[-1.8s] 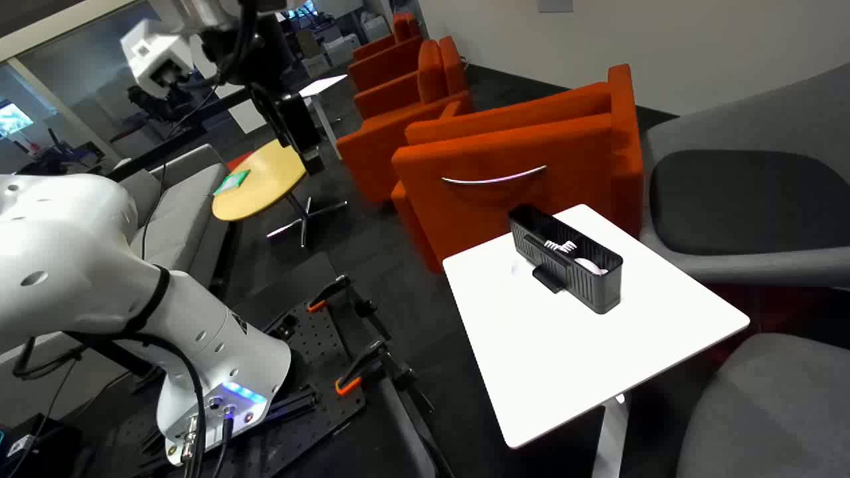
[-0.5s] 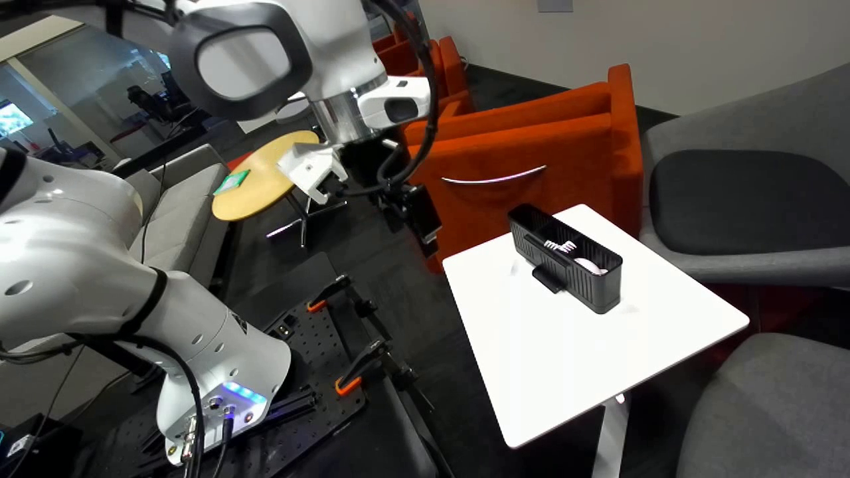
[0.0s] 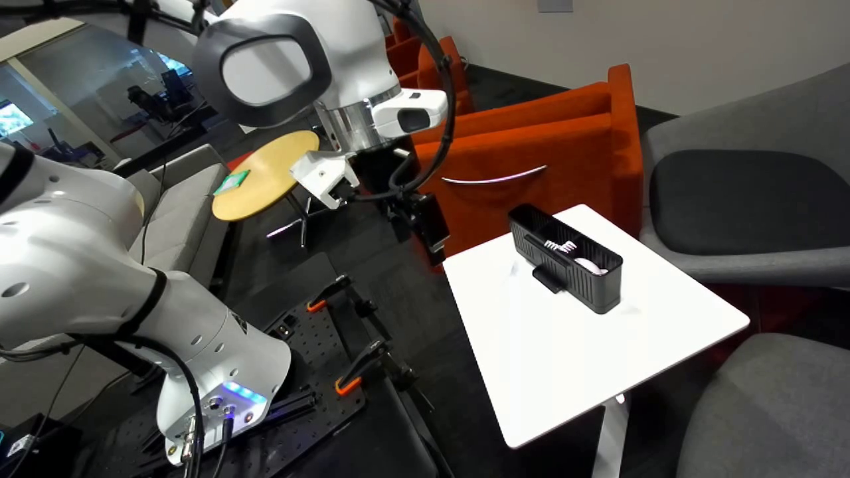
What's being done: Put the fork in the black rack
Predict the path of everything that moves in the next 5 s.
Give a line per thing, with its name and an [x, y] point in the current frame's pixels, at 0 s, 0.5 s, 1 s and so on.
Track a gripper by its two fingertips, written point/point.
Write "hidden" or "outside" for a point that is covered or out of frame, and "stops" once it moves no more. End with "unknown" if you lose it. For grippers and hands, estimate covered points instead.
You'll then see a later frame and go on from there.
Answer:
white plastic fork: [503, 283] [503, 283] [503, 283] [503, 283] [503, 283] [503, 283] [503, 283] [500, 282] [490, 268] [473, 242] [457, 216]
gripper: [440, 260]/[408, 240] [486, 256]/[451, 237] [519, 259]/[484, 245] [526, 278]/[489, 265] [526, 278]/[490, 266] [525, 276]/[489, 267] [522, 282]/[492, 275] [508, 280]/[498, 278] [503, 276]/[500, 275] [485, 250]/[483, 250] [464, 215]/[462, 215]

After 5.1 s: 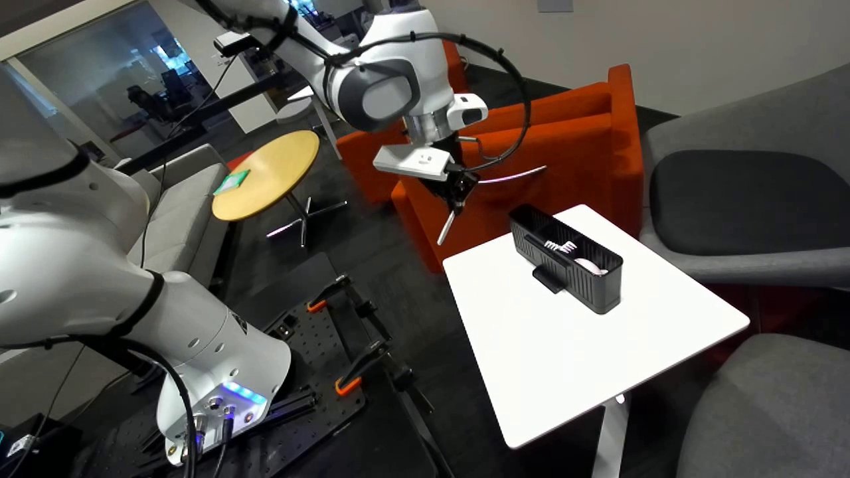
white plastic fork: [454, 212] [449, 184] [451, 175] [465, 167] [495, 162] [523, 161] [538, 154] [552, 146] [556, 150] [547, 175] [538, 211]
gripper: [459, 212]/[457, 212] [454, 180]/[451, 179] [454, 180]/[452, 179] [473, 165]/[471, 164] [504, 163]/[502, 162] [536, 159]/[535, 158] [539, 161]/[538, 160] [558, 144]/[558, 143] [561, 153]/[562, 151] [550, 176]/[551, 175] [546, 197]/[547, 195]

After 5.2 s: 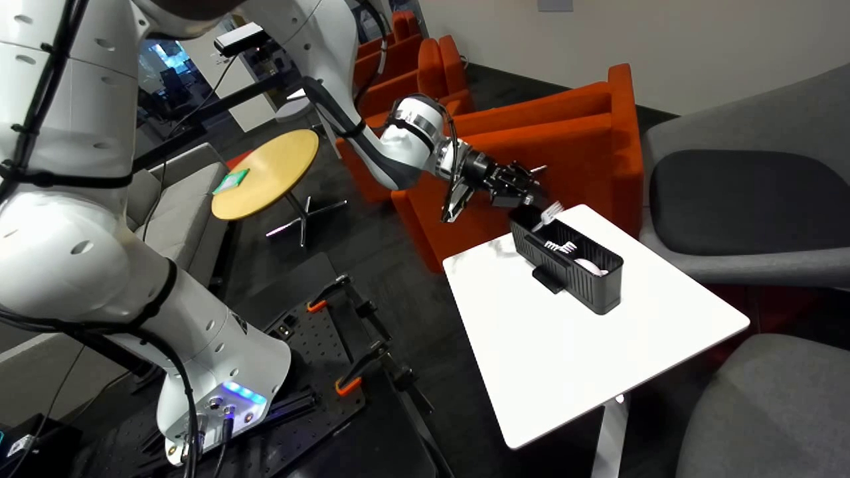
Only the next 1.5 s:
gripper: [544, 203]/[547, 196] [529, 190]/[538, 169] [507, 163]/[517, 145] [488, 153]/[495, 137]

